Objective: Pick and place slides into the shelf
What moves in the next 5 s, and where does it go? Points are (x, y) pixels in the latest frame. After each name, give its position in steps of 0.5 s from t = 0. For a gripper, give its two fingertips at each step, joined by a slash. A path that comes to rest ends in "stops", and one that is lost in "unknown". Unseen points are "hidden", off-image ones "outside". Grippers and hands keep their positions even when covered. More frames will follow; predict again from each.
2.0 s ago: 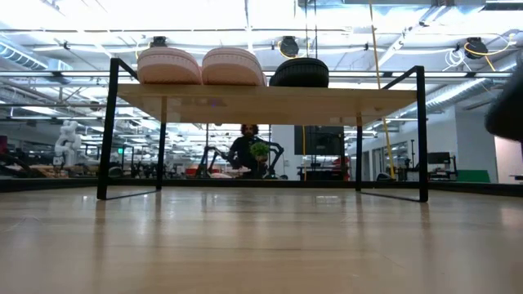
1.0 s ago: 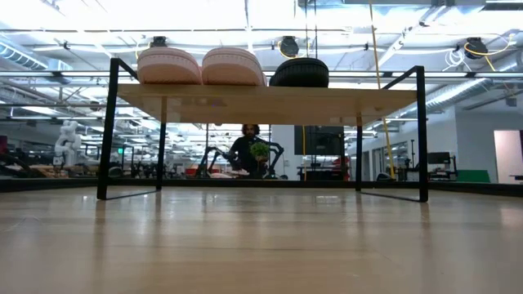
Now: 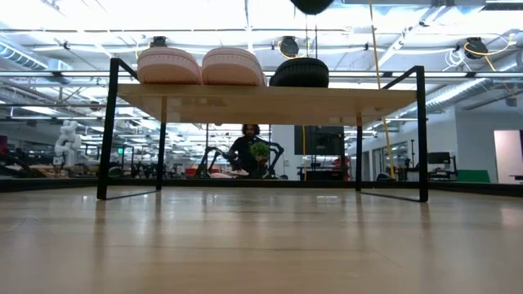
black slide sandal: (311, 2) hidden (334, 3) (340, 15) (350, 35) (360, 55) (359, 60) (355, 67) (353, 70) stops
robot's right gripper: outside outside outside (360, 12)/(360, 12) (365, 37)/(365, 37) (359, 53)/(359, 53) (355, 62)/(355, 62) (352, 71)/(352, 71) (350, 81)/(350, 81) (349, 76)/(349, 76) (349, 74)/(349, 74)

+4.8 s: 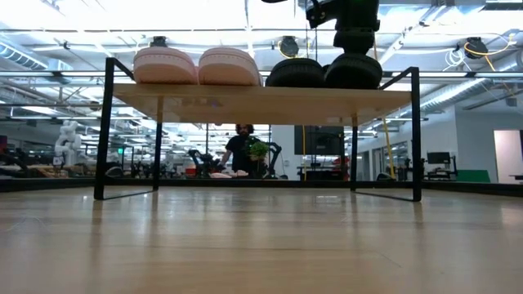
black slide sandal: (352, 73) (357, 74) (358, 71) (358, 69) (358, 67) (354, 59) (353, 59) (352, 63) (352, 64) (355, 69) (363, 77)
wooden shelf with black frame: (260, 114) (261, 114) (262, 115) (262, 115) (261, 115) (261, 115) (261, 115) (261, 115) (261, 115) (263, 115) (270, 115)
black slide sandal: (295, 73) (295, 73) (297, 74) (297, 74) (296, 74) (295, 74) (295, 74) (295, 74) (295, 74) (298, 74) (306, 74)
pink slide sandal: (165, 67) (167, 67) (169, 67) (169, 67) (168, 67) (168, 67) (168, 67) (168, 67) (168, 67) (171, 67) (178, 68)
pink slide sandal: (230, 68) (230, 68) (232, 68) (232, 69) (231, 69) (230, 69) (230, 69) (230, 69) (230, 69) (233, 69) (240, 69)
robot's right gripper: (349, 75)/(349, 75) (351, 72)/(351, 72) (353, 75)/(353, 75) (353, 77)/(353, 77) (350, 72)/(350, 72) (343, 62)/(343, 62) (343, 65)/(343, 65) (342, 62)/(342, 62) (342, 64)/(342, 64) (353, 82)/(353, 82) (357, 84)/(357, 84)

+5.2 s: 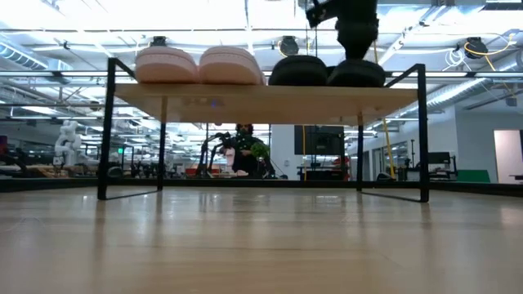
black slide sandal: (355, 74) (355, 71) (355, 70) (355, 71) (356, 70) (356, 70) (357, 69) (357, 69) (358, 72) (369, 76) (371, 73)
wooden shelf with black frame: (264, 114) (257, 113) (259, 114) (259, 112) (259, 112) (259, 111) (259, 111) (259, 111) (260, 111) (273, 111) (276, 111)
black slide sandal: (298, 72) (289, 69) (293, 70) (291, 68) (291, 67) (290, 67) (290, 66) (290, 66) (293, 66) (306, 65) (309, 66)
pink slide sandal: (167, 66) (159, 65) (162, 65) (158, 64) (156, 64) (155, 64) (155, 64) (154, 64) (157, 64) (171, 63) (173, 63)
pink slide sandal: (231, 67) (223, 65) (227, 66) (223, 65) (222, 64) (221, 64) (221, 63) (221, 63) (223, 63) (236, 64) (239, 63)
robot's right gripper: (351, 77)/(351, 77) (349, 75)/(349, 75) (350, 79)/(350, 79) (352, 78)/(352, 78) (356, 71)/(356, 71) (366, 48)/(366, 50) (365, 58)/(364, 60) (340, 56)/(339, 58) (328, 66)/(328, 67) (342, 81)/(342, 83) (348, 57)/(348, 58)

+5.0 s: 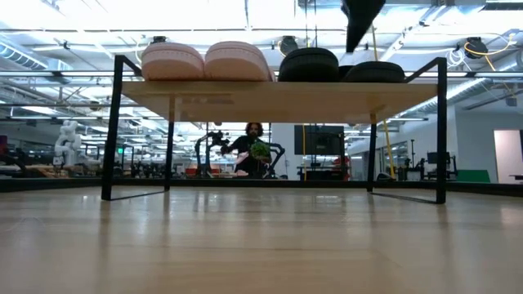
robot's right gripper: (348, 57)/(348, 58) (328, 60)/(329, 60) (333, 83)/(334, 83) (332, 90)/(333, 91) (340, 69)/(341, 70) (352, 53)/(353, 55) (404, 12)/(404, 16) outside outside outside outside

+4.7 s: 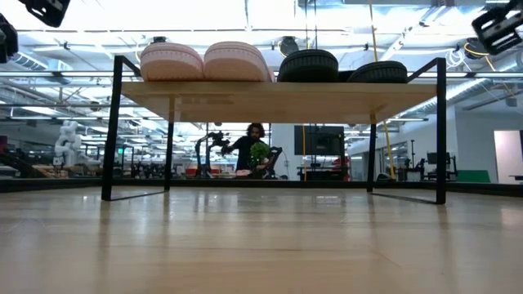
robot's left gripper: outside outside (33, 41)/outside (37, 54)/outside (64, 60)/(29, 41) stops
robot's right gripper: outside outside outside outside (509, 32)/(491, 39) outside/(506, 43) stops

